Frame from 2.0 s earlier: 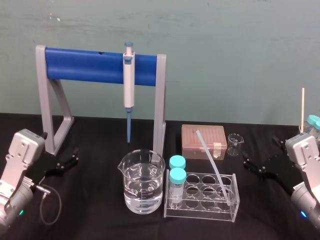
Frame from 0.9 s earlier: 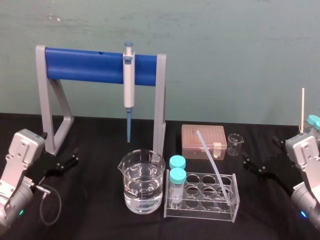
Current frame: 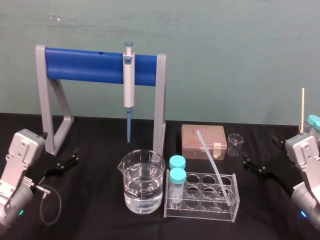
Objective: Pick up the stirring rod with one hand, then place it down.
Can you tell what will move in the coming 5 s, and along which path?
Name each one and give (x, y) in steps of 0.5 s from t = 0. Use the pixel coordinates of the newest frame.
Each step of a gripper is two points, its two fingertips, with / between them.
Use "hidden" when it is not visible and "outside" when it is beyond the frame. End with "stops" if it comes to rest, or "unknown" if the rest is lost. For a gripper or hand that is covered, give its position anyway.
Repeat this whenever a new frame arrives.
robot's right gripper: (244, 151)/(272, 138) (244, 151)/(272, 138) (244, 149)/(272, 136) (233, 124)/(263, 108) (203, 126)/(230, 107) (191, 137)/(213, 119) (189, 143)/(210, 126) (191, 147)/(212, 132) (192, 149)/(213, 134) (192, 149)/(213, 133) (195, 146)/(209, 136)

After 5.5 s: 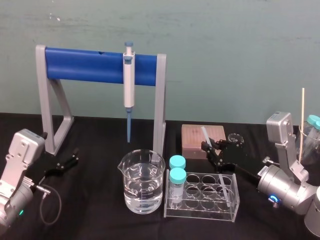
translucent white stirring rod: (217, 167) (218, 167) (221, 151) (226, 129) (243, 121) (246, 127) stops
robot's right gripper: (202, 143)/(205, 140) (203, 143)/(205, 141) (209, 126)/(211, 125) (219, 103)/(221, 102) (237, 98)/(240, 96) (241, 103)/(244, 102) stops

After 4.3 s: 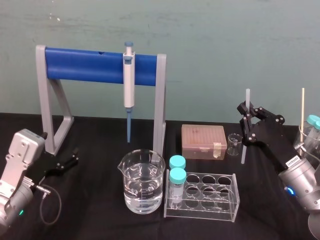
translucent white stirring rod: (246, 127) (246, 127) (246, 127) (246, 127) (246, 127) (246, 127) (245, 127) (238, 130) (231, 133) (226, 138) (222, 145)
robot's right gripper: (241, 103)/(244, 101) (241, 103)/(244, 101) (241, 103)/(244, 101) (241, 103)/(244, 101) (241, 103)/(244, 101) (241, 103)/(244, 101) (241, 103)/(244, 101) (236, 103)/(238, 101) (222, 108)/(225, 106) (217, 116)/(219, 114) (214, 123)/(216, 121)

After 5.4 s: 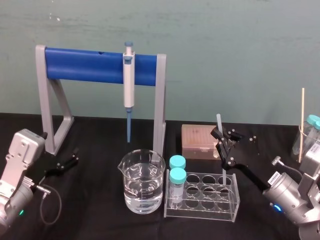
translucent white stirring rod: (222, 150) (219, 156) (219, 162) (219, 163) (216, 165) (214, 168) stops
robot's right gripper: (214, 128)/(216, 126) (210, 134)/(212, 132) (209, 141)/(211, 140) (209, 141)/(211, 140) (206, 142)/(212, 136) (200, 146)/(216, 132) (198, 149)/(219, 130) (206, 132)/(230, 114) (239, 119)/(266, 109) (241, 143)/(267, 135) (238, 149)/(264, 140)

